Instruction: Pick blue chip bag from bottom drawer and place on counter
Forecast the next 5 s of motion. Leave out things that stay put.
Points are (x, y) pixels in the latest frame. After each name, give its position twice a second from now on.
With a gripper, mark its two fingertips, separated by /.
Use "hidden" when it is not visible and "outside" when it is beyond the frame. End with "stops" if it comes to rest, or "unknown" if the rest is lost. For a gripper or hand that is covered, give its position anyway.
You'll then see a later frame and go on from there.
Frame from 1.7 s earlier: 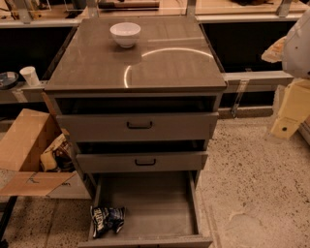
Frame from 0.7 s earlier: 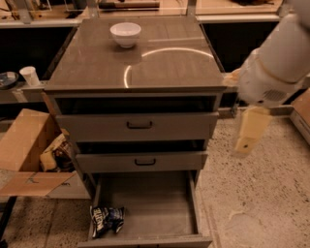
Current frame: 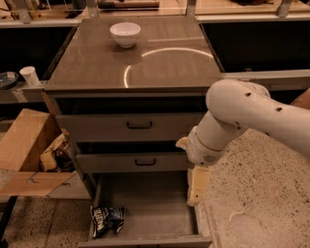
robot gripper with yellow fingers: (176, 144)/(191, 204) (174, 149)/(186, 207) (165, 161)/(176, 214) (154, 176)/(162, 224) (145, 188)/(149, 234) (145, 194)/(147, 239) (142, 194)/(143, 236) (139, 192)/(136, 231) (133, 191)/(129, 228) (130, 190)/(125, 225) (126, 191)/(122, 226)

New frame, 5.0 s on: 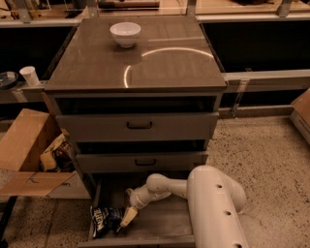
blue chip bag: (107, 220) (107, 220) (107, 220) (107, 219) (108, 216) (116, 212) (124, 207) (124, 209) (122, 207) (119, 205) (117, 202)
robot gripper with yellow fingers: (126, 191)/(122, 226) (120, 194)/(116, 229) (115, 200)/(113, 227) (112, 206)/(111, 221) (113, 206)/(111, 216) (122, 204)/(120, 213) (131, 201)/(129, 211) (131, 201)/(128, 212) (129, 199)/(127, 210) (127, 196)/(126, 208) (125, 192)/(125, 206)

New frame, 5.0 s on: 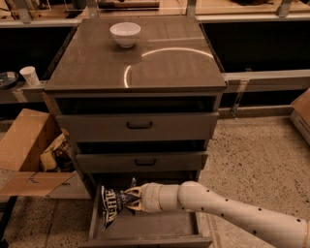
blue chip bag: (117, 202) (118, 180) (120, 157) (119, 156) (111, 136) (101, 105) (95, 91) (89, 83) (80, 68) (76, 59) (79, 56)
robot gripper with yellow fingers: (125, 192)/(125, 206) (128, 170)/(128, 184) (131, 148)/(131, 163) (130, 147)/(130, 162) (122, 126)/(122, 141) (112, 93)/(113, 109) (107, 78)/(109, 94) (101, 70)/(103, 86) (91, 55)/(92, 71) (84, 46)/(87, 62) (86, 43)/(88, 59)

